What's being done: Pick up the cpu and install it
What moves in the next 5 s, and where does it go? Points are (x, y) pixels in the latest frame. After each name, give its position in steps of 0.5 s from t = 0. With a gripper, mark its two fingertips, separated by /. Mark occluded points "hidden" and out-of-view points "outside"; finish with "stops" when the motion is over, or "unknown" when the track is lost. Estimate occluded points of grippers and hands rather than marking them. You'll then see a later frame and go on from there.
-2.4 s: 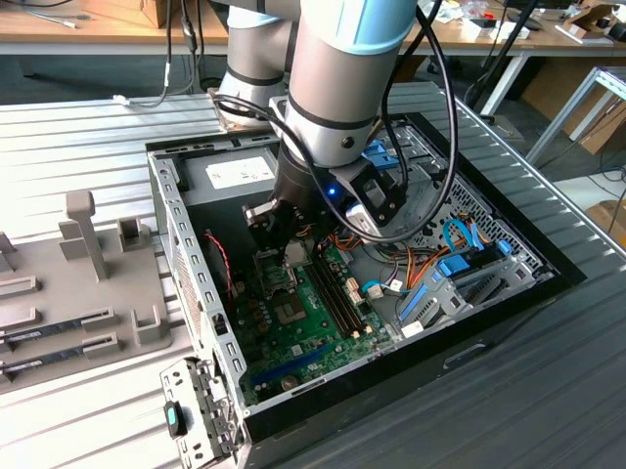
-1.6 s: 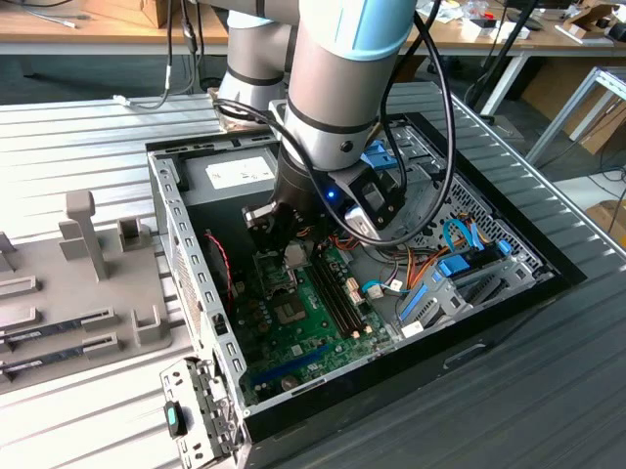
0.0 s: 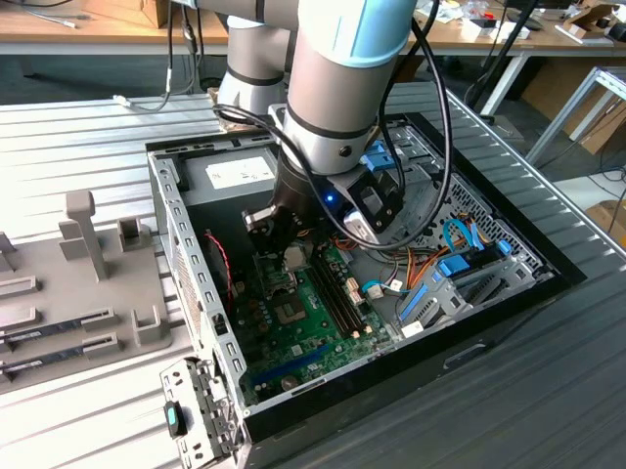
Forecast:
square silver CPU chip: (295, 258) (296, 262) (296, 267) (298, 271) (299, 275) (299, 280) (298, 284) (297, 288) (296, 293) (296, 298) (294, 302)
gripper: (306, 257)/(279, 263) (307, 260)/(280, 266) (307, 264)/(280, 270) (308, 270)/(282, 278) (308, 272)/(282, 281) (308, 276)/(282, 284) (307, 280)/(281, 289) (307, 287)/(281, 295) (306, 291)/(281, 300) (306, 295)/(280, 303) (305, 298)/(279, 307)

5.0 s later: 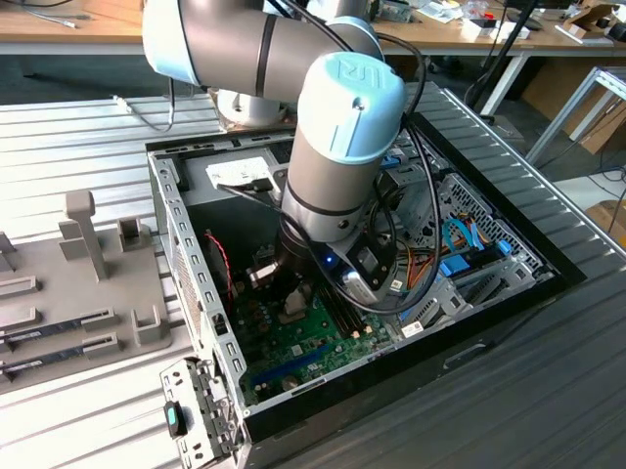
gripper: (305, 298)/(279, 307) (303, 301)/(278, 310) (302, 304)/(277, 312) (303, 307)/(278, 316) (304, 309)/(279, 318) (304, 309)/(279, 318) (304, 310)/(279, 319) (304, 310)/(279, 319) (305, 309)/(278, 319) (308, 307)/(275, 319) (310, 302)/(276, 314)

